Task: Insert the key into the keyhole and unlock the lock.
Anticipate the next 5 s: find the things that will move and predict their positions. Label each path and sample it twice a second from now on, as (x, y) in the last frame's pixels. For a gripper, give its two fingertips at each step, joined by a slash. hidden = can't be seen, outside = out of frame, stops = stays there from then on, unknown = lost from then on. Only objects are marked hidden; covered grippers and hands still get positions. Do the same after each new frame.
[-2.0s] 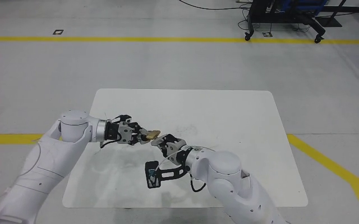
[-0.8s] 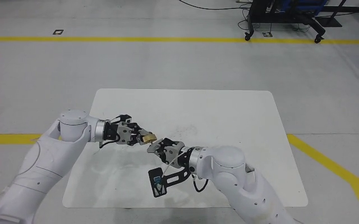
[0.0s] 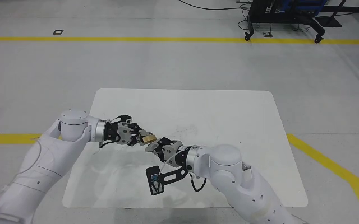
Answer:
brass padlock: (148, 138) (149, 138) (147, 132) (146, 120) (146, 116) (145, 118) (144, 122) (141, 110) (140, 105) stops
small silver key: (151, 144) hidden hidden hidden (151, 120) (150, 125) (147, 130) (145, 118) (145, 113) stops
robot's left gripper: (153, 137)/(153, 136) (153, 137)/(153, 137) (152, 131)/(152, 130) (148, 117)/(148, 117) (149, 113)/(149, 113) (149, 114)/(149, 114) (150, 118)/(150, 118) (141, 99)/(140, 99) (143, 101)/(143, 100) stops
robot's right gripper: (148, 147)/(148, 146) (150, 143)/(150, 143) (149, 148)/(147, 133) (153, 160)/(150, 122) (148, 170)/(150, 134) (150, 137)/(150, 136) (150, 126)/(150, 125) (146, 144)/(153, 117) (143, 140)/(159, 105) (148, 118)/(151, 112) (146, 119)/(149, 110)

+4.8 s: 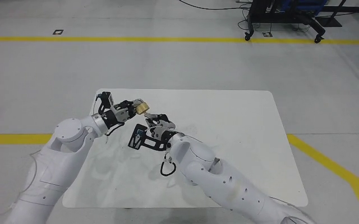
brass padlock: (141, 106) (141, 107) (142, 107) (142, 108) (143, 109) (143, 110) (144, 111) (143, 112) stops
robot's left gripper: (144, 102)/(144, 101) (144, 102)/(144, 102) (145, 103)/(145, 103) (145, 103)/(145, 103) (146, 104)/(146, 104) (148, 108)/(148, 108) (148, 110)/(148, 110) (147, 106)/(147, 106) stops
robot's right gripper: (147, 119)/(150, 112) (146, 115)/(146, 114) (142, 116)/(142, 115) (139, 122)/(143, 114) (142, 129)/(142, 129) (138, 131)/(138, 131) (139, 120)/(139, 119) (143, 141)/(146, 122) (146, 132)/(149, 118) (149, 120)/(149, 120) (147, 117)/(148, 117)

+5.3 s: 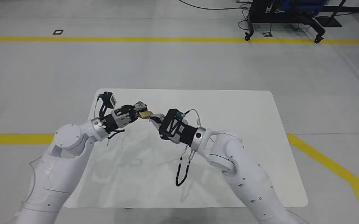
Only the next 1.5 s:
brass padlock: (144, 113) (146, 120) (159, 136) (166, 141)
small silver key: (150, 119) (152, 127) (165, 140) (171, 141)
robot's left gripper: (146, 105)/(146, 104) (149, 109)/(149, 108) (162, 130)/(162, 130) (159, 137)/(174, 129)
robot's right gripper: (150, 119)/(150, 119) (158, 122)/(168, 104) (179, 125)/(205, 91) (179, 125)/(205, 91)

